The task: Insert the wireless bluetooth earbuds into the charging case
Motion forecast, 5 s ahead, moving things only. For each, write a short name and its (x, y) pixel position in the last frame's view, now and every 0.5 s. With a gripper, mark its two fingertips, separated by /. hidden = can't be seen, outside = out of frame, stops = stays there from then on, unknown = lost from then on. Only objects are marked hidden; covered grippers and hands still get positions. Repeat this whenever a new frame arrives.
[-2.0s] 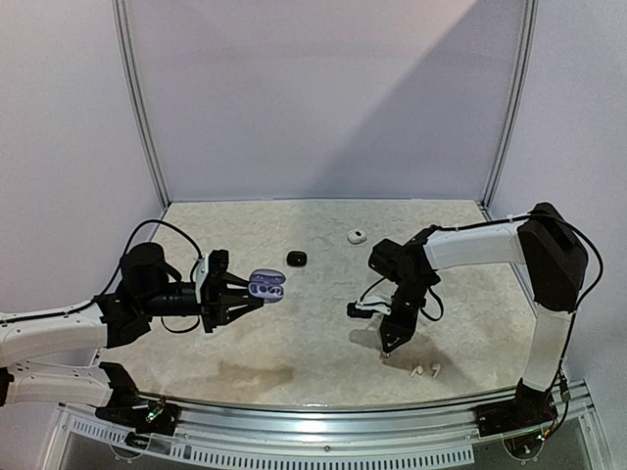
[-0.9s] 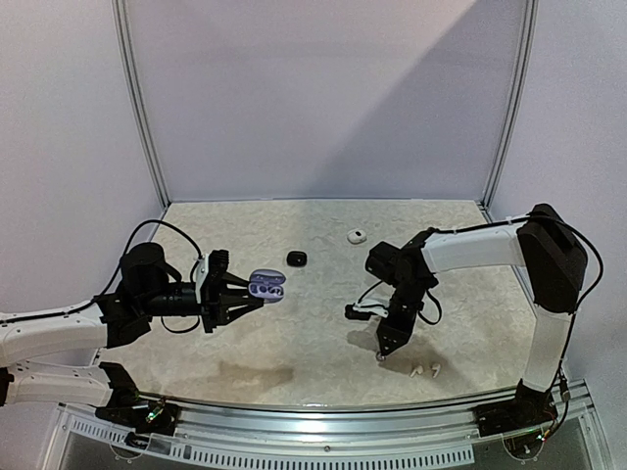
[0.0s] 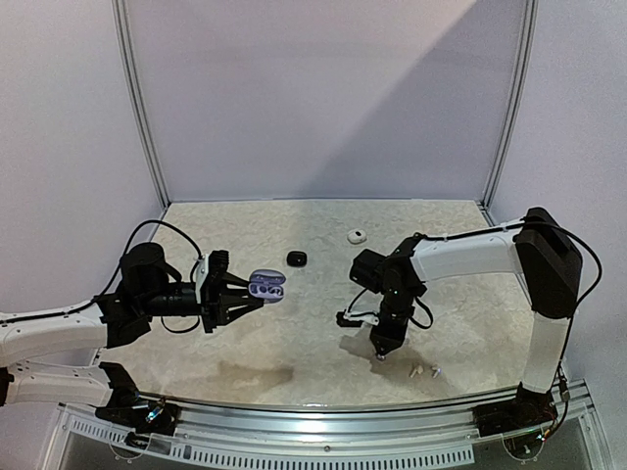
shiny purple earbud: (380, 355) (379, 339) (381, 340) (378, 345) (377, 346) (377, 346) (377, 346) (377, 352) (377, 356) stops
robot's right gripper: (381, 354)/(383, 348) (382, 340)/(384, 336) (389, 338)/(393, 336) (380, 346)/(389, 345) (384, 344)/(393, 343) (377, 323)/(382, 317) (375, 332)/(376, 324) (376, 347)/(376, 339) (377, 358)/(376, 350) (378, 357)/(379, 351) (379, 356)/(380, 354)

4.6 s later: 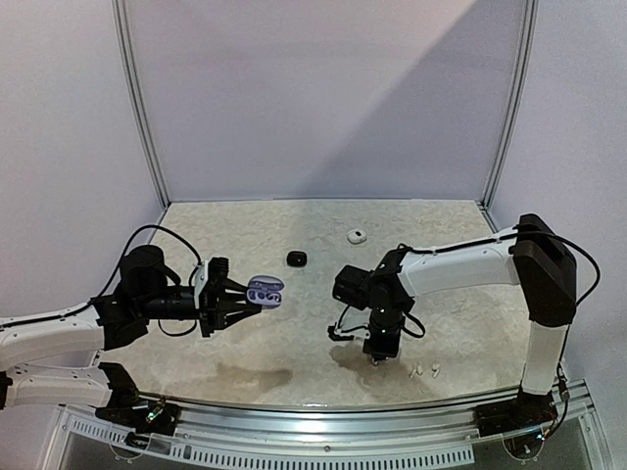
shiny purple earbud: (376, 360) (378, 356) (379, 355) (378, 356) (377, 359) (376, 361) (372, 366) (365, 369) (364, 365) (364, 354) hidden
robot's right gripper: (380, 357)/(381, 353) (379, 354)/(380, 352) (378, 339)/(382, 334) (382, 353)/(389, 347) (379, 354)/(387, 350) (376, 355)/(383, 351) (372, 365)/(379, 360) (368, 367)/(374, 363) (369, 369)/(375, 365) (369, 357)/(372, 355) (370, 336)/(374, 335)

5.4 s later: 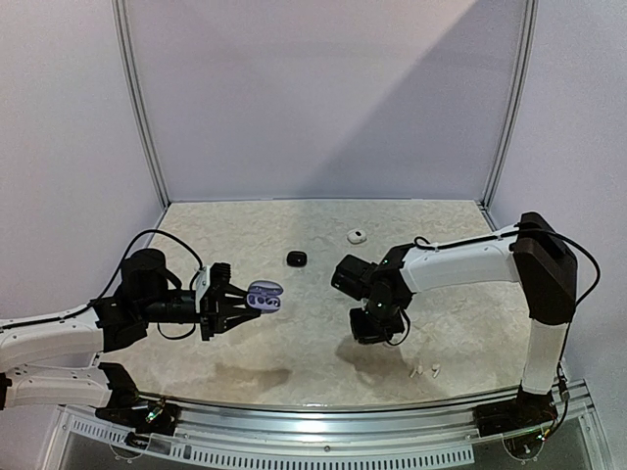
shiny purple earbud: hidden hidden (364, 354) (364, 356) (364, 356) (364, 356) (364, 356) (364, 356) (364, 355) (315, 253) (254, 266)
robot's right gripper: (366, 341)/(371, 341) (363, 350)/(372, 349) (370, 362)/(379, 361) (374, 368)/(383, 365) (375, 362)/(384, 356) (374, 353)/(376, 333) (367, 364)/(364, 347) (365, 361)/(363, 351) (364, 354)/(364, 354) (316, 252)/(316, 252) (251, 271)/(251, 271)

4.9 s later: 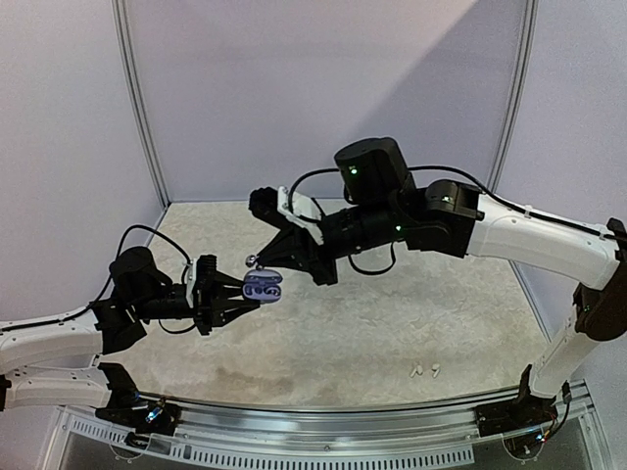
shiny purple earbud: (254, 261) (253, 287) (254, 288) (253, 290) stops
robot's right gripper: (256, 261)/(256, 261) (255, 286)/(255, 286) (256, 288)/(256, 287) (258, 295)/(257, 290) (256, 300)/(255, 288) (258, 296)/(257, 279) (253, 284)/(253, 277) (254, 285)/(254, 278) (254, 277)/(254, 266) (254, 277)/(254, 268) (252, 288)/(253, 280)

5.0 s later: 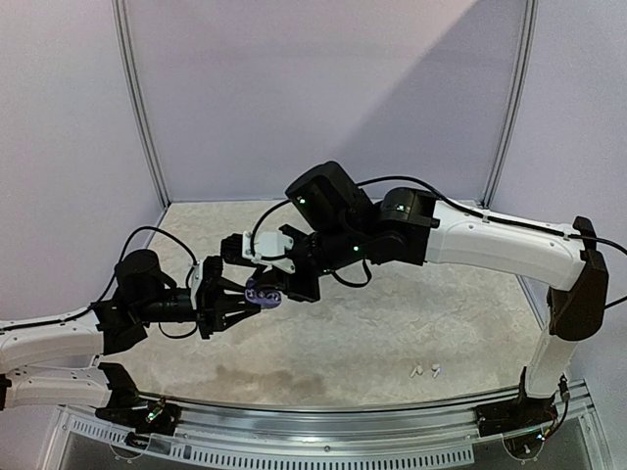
purple charging case: (263, 292) (263, 291) (263, 290) (263, 293) (262, 291) (260, 285) (260, 285) (260, 285) (264, 277) (259, 253) (244, 260)
robot's left gripper: (259, 296)/(260, 308) (259, 294)/(260, 306) (258, 294)/(260, 305) (258, 294)/(260, 305) (258, 297)/(259, 309) (256, 287)/(258, 299) (256, 287)/(258, 299) (256, 280)/(259, 293) (258, 277)/(261, 289) (256, 246)/(261, 250) (238, 267)/(244, 265)
robot's right gripper: (252, 288)/(253, 280) (255, 290)/(255, 284) (255, 289)/(255, 282) (256, 289)/(256, 289) (255, 293)/(255, 293) (254, 286)/(255, 284) (260, 283)/(262, 269) (241, 234)/(253, 218) (272, 254)/(289, 236) (357, 189)/(389, 188) (346, 235)/(374, 229)

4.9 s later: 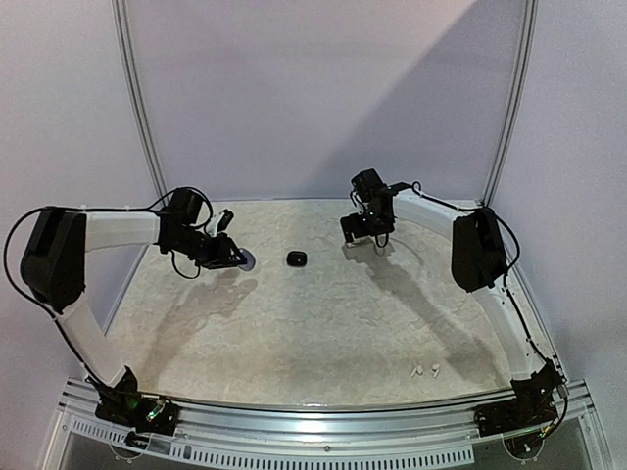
purple charging case: (244, 259) (242, 267) (241, 273) stops
white charging case: (357, 236) (357, 236) (357, 236) (310, 191) (281, 185) (262, 193) (257, 203) (249, 227) (244, 236) (247, 219) (252, 196)
robot's left gripper: (239, 263)/(245, 261) (233, 279)/(250, 267) (221, 278)/(246, 263) (224, 196)/(240, 190) (243, 173)/(247, 174) (254, 186)/(257, 185) (256, 195)/(257, 196) (243, 227)/(243, 233) (242, 233)/(240, 239) (241, 234)/(240, 240) (232, 215)/(228, 251)
robot's right gripper: (346, 235)/(375, 229) (350, 238)/(372, 234) (350, 238)/(366, 234) (315, 209)/(332, 197) (260, 194)/(280, 172) (243, 199)/(263, 174) (241, 215)/(274, 173) (277, 226)/(291, 189) (250, 238)/(255, 220) (246, 236)/(247, 231) (261, 213)/(263, 208)

